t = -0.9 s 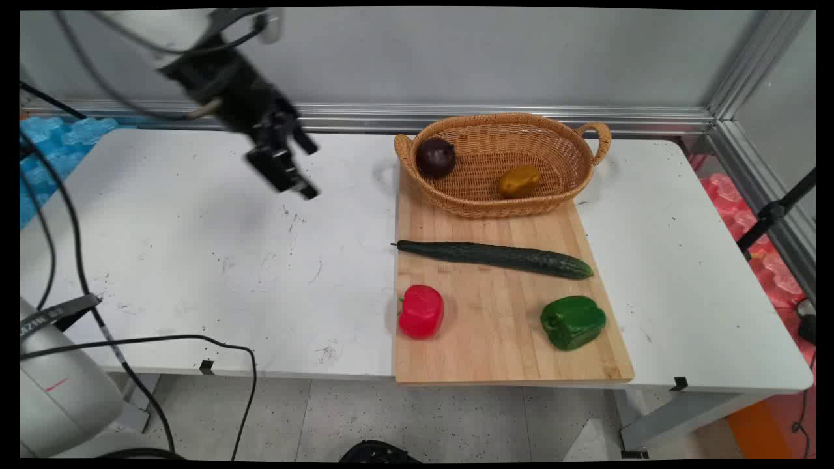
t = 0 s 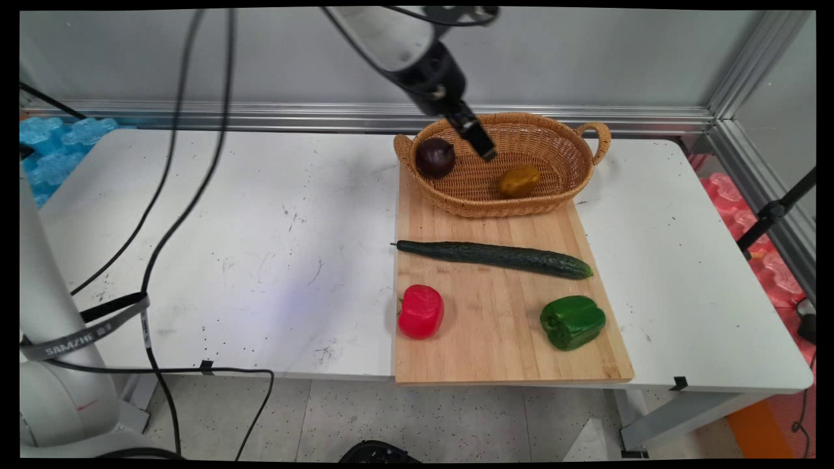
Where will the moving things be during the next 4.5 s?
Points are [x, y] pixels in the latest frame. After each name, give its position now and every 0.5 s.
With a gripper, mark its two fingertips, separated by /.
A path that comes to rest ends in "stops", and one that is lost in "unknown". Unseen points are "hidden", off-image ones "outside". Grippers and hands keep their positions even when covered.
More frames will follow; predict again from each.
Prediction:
yellow-brown potato: [519, 181] [519, 181] [519, 181] [518, 181] [515, 172] [512, 157] [506, 164] [495, 202] [484, 240] [488, 271]
robot gripper: [491, 158]/[487, 145] [525, 168]/[511, 152] [536, 184]/[520, 168] [538, 191]/[519, 173] [530, 177]/[516, 163] [530, 163]/[515, 148] [527, 171]/[511, 154] [517, 210]/[501, 192] [508, 250]/[491, 230] [514, 282]/[496, 260]

